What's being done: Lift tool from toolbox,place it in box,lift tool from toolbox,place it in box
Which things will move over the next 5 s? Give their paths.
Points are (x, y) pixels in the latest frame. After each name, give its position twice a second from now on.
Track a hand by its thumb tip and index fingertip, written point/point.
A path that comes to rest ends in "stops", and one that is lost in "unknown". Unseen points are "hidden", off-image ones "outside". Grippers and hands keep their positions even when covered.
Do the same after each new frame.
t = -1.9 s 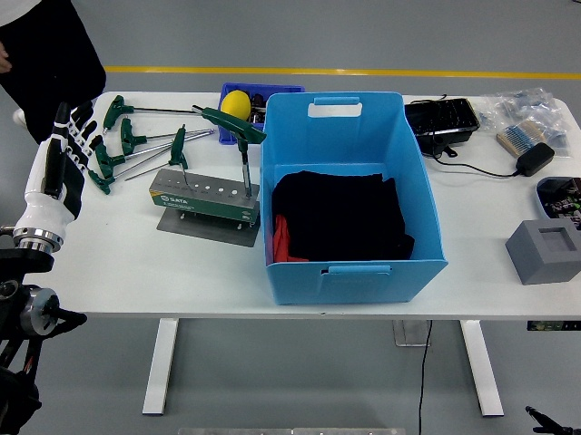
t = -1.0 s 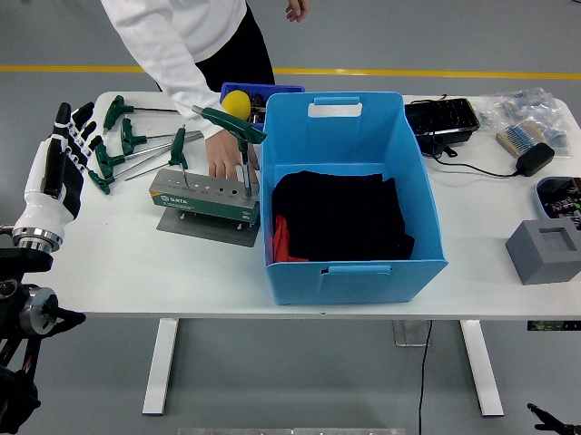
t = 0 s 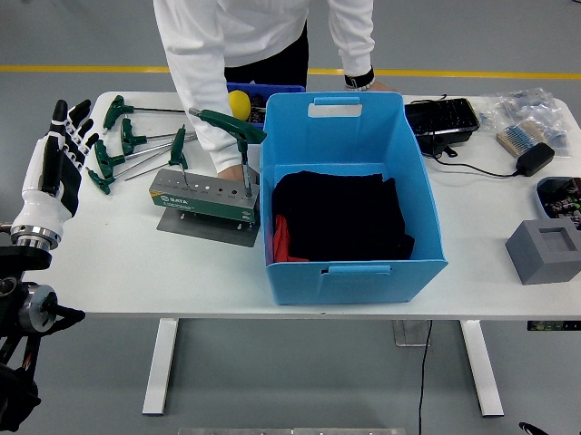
left robot hand: (62, 101)/(89, 101) (97, 98)/(101, 88) (162, 105)/(134, 67) (226, 150)/(218, 77) (262, 160)/(261, 94) (259, 160)/(250, 106) (261, 158)/(243, 113) (272, 153)/(247, 112) (275, 152)/(245, 115) stops
right robot hand: (519, 424)/(530, 433) (519, 427)/(530, 433) (520, 430)/(531, 433) (520, 429)/(531, 433) (521, 426)/(532, 433) (523, 419)/(533, 433) (524, 413)/(534, 433) stops

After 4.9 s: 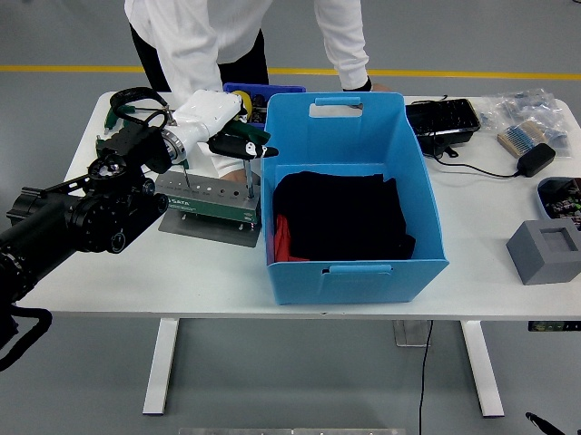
large green T-handle hex key: (241, 150) (245, 146) (247, 138) (247, 120) (249, 98) (256, 67) (287, 61) (325, 116) (344, 171) (331, 197) (310, 196)
left robot hand: (278, 152)/(246, 116) (282, 147)/(252, 108) (284, 139)/(255, 98) (282, 119)/(254, 75) (286, 96)/(258, 47) (292, 61)/(264, 13) (327, 55)/(296, 7) (364, 109)/(334, 62) (380, 161)/(354, 118) (365, 185)/(340, 148) (342, 186)/(317, 150)
right robot hand: (526, 414)/(535, 433) (528, 416)/(537, 433) (528, 420)/(537, 433) (528, 424)/(537, 433) (529, 428)/(538, 433) (529, 432)/(538, 433) (529, 432)/(538, 433) (529, 425)/(538, 433) (530, 416)/(538, 433) (529, 407)/(536, 429) (529, 403)/(538, 425)
human hand on the left: (256, 182)/(245, 197) (255, 182)/(243, 195) (254, 181)/(242, 194) (253, 180)/(241, 194) (252, 180)/(241, 194) (255, 180)/(242, 194) (243, 179)/(231, 187) (236, 181)/(225, 189) (232, 182)/(221, 192) stops

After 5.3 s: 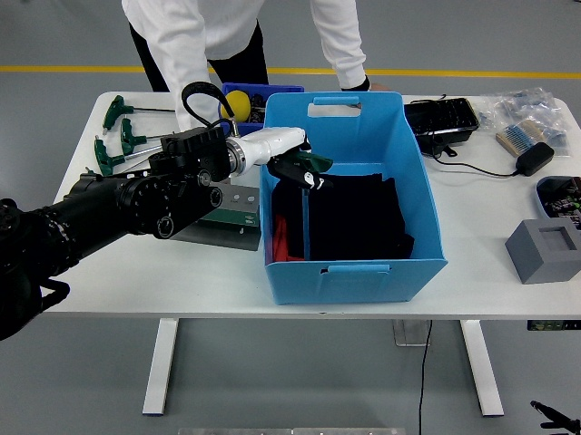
large green T-handle hex key: (302, 195) (309, 180) (328, 197) (333, 198) (327, 195) stops
left robot hand: (332, 185)/(310, 150) (339, 167)/(315, 130) (356, 186)/(335, 151) (369, 187)/(353, 159) (394, 190)/(391, 163) (420, 245)/(433, 197) (361, 177)/(369, 140) (235, 82)/(241, 70) (103, 130)/(123, 151) (106, 148)/(127, 160) (180, 146)/(156, 123)
right robot hand: (531, 402)/(540, 425) (536, 397)/(546, 419) (539, 390)/(549, 412) (540, 386)/(550, 407) (538, 388)/(548, 409) (540, 401)/(550, 423) (537, 419)/(546, 433) (532, 429)/(541, 433) (529, 426)/(538, 433) stops
human hand on the right: (366, 101)/(392, 100) (366, 101)/(392, 100) (383, 104)/(410, 111) (393, 97)/(409, 115) (391, 97)/(408, 116) (391, 98)/(408, 116) (392, 98)/(408, 116) (392, 97)/(408, 115) (383, 95)/(405, 109) (355, 96)/(380, 92) (353, 98)/(378, 95)

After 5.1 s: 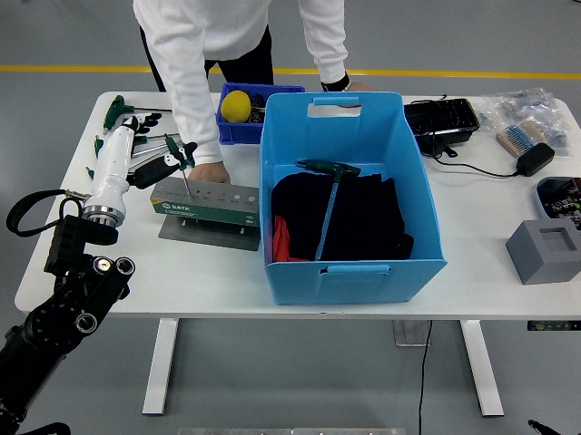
small green T-handle hex key: (181, 169) (181, 171) (182, 179) (182, 179) (182, 179) (183, 182) (184, 185) (185, 178) (186, 164) (188, 148) (202, 128)
grey and green metal tool rack: (207, 212) (207, 213) (207, 218) (207, 218) (207, 218) (208, 220) (208, 223) (209, 224) (210, 227) stops
left robot hand: (195, 145)/(162, 115) (225, 202)/(227, 150) (204, 216)/(205, 181) (196, 216)/(190, 185) (188, 216)/(180, 186) (194, 216)/(178, 186) (199, 213)/(177, 183) (205, 202)/(179, 171) (210, 185)/(185, 159) (218, 160)/(189, 138) (239, 131)/(204, 113)
human hand on the left: (229, 184)/(220, 194) (229, 185)/(219, 195) (228, 189)/(217, 198) (228, 189)/(217, 198) (228, 189)/(217, 198) (227, 191)/(215, 199) (224, 192)/(212, 201) (219, 192)/(206, 200) (215, 194)/(199, 200) (166, 98)/(147, 101) (118, 2)/(97, 1)
human hand on the right: (352, 99)/(378, 96) (352, 99)/(378, 96) (352, 99)/(378, 96) (352, 99)/(378, 96) (352, 99)/(378, 96) (352, 99)/(378, 96) (352, 99)/(378, 96) (352, 99)/(378, 96) (352, 99)/(378, 96) (346, 94)/(366, 94) (313, 80)/(324, 84)

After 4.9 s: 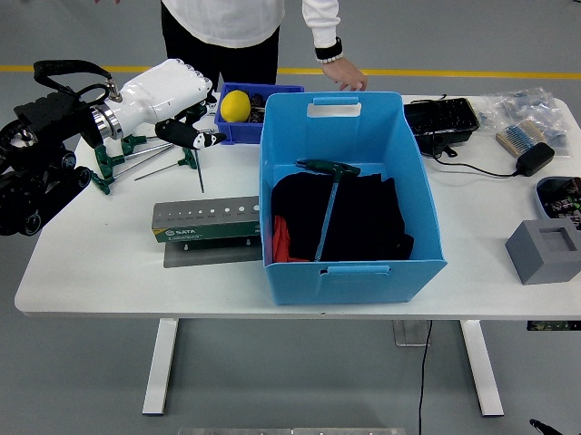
small green T-handle hex key: (189, 134) (252, 104) (328, 156) (325, 197) (347, 169) (307, 233) (311, 239) stops
left robot hand: (226, 137)/(192, 120) (292, 105)/(251, 89) (361, 154)/(326, 137) (348, 201)/(327, 179) (355, 208)/(348, 169) (348, 223)/(348, 180) (350, 206)/(349, 164) (271, 148)/(269, 123) (135, 131)/(144, 122) (67, 126)/(87, 124) (46, 114)/(70, 110)
right robot hand: (530, 421)/(539, 433) (529, 421)/(538, 433) (527, 406)/(536, 428) (527, 391)/(536, 411) (528, 390)/(539, 411) (530, 394)/(540, 416) (531, 398)/(541, 420) (531, 407)/(540, 429) (530, 406)/(539, 428) stops
human hand on the right: (340, 90)/(353, 92) (202, 39)/(209, 50) (58, 40)/(53, 48) outside outside outside outside outside outside outside outside

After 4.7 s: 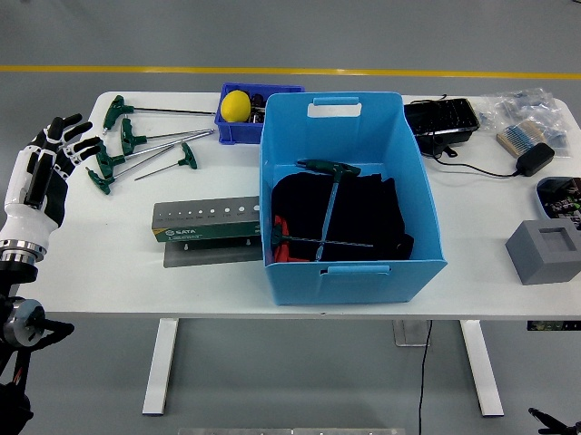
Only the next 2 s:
left robot hand: (58, 119)/(81, 117) (38, 111)/(63, 106) (15, 105)/(40, 97) (0, 107)/(19, 96) (0, 111)/(14, 100)

